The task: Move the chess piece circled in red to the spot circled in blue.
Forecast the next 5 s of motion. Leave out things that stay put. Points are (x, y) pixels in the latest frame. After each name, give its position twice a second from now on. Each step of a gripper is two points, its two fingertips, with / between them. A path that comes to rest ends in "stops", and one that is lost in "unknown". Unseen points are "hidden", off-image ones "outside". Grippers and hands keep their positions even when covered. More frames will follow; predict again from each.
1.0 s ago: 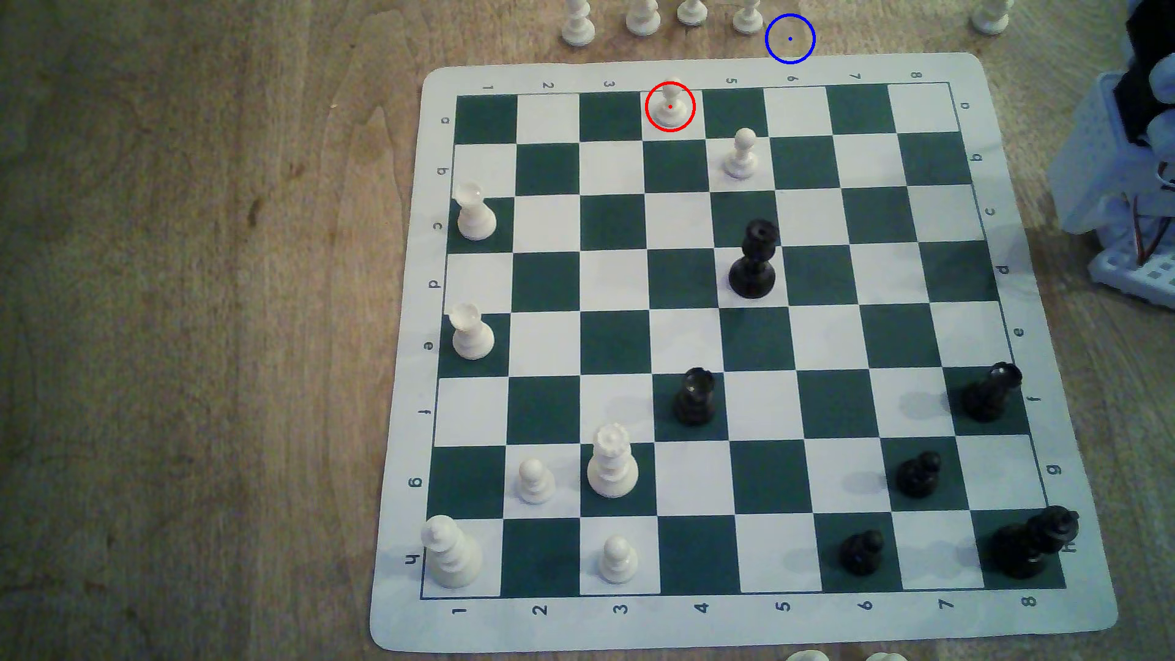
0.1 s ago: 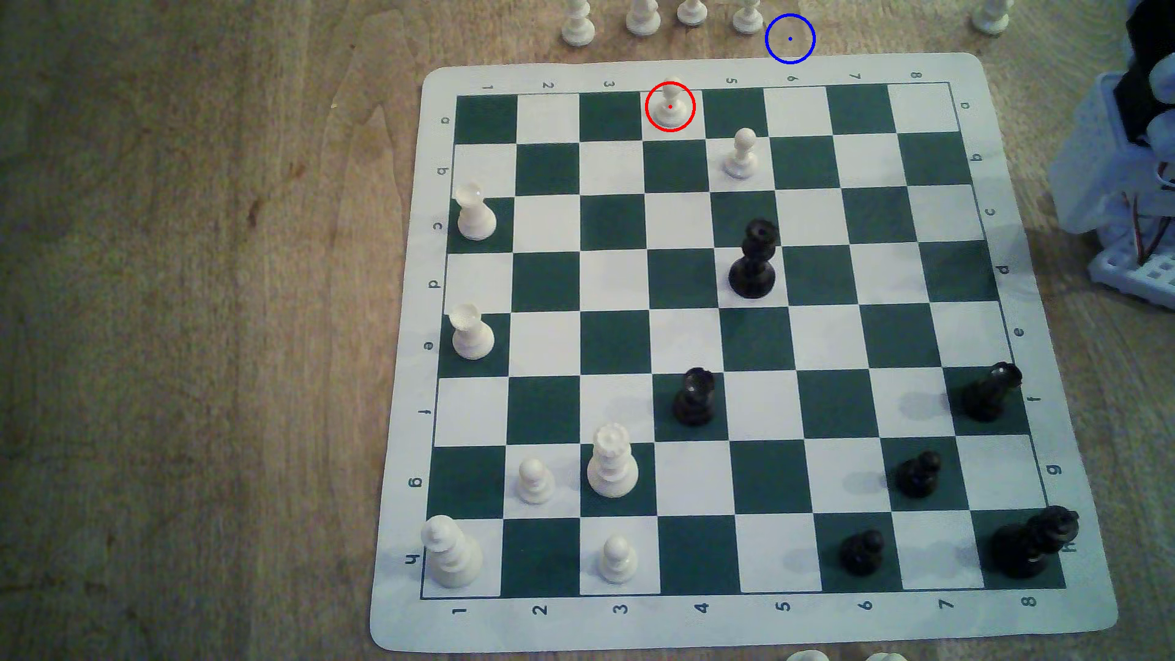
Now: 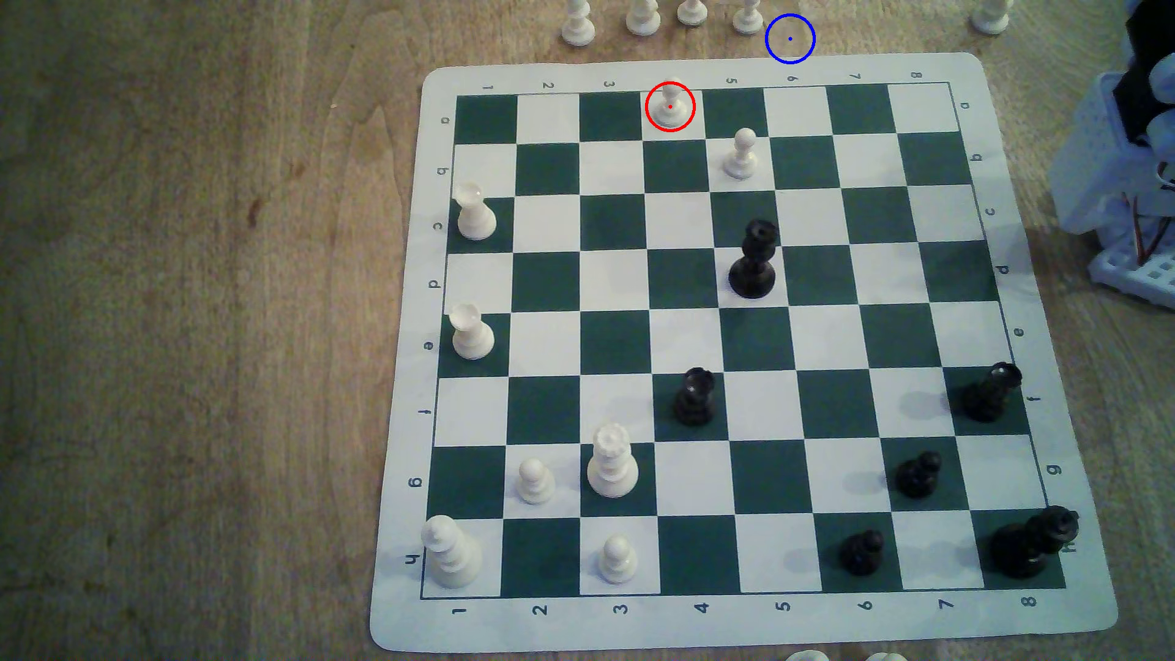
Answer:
gripper: outside outside (771, 8)/outside (735, 94)/(739, 58) (669, 84)/(677, 55) (658, 104)/(667, 77) (645, 120)/(653, 98) (650, 122)/(656, 106) (658, 125)/(661, 117) (721, 47)/(724, 39) (785, 28)/(789, 21)

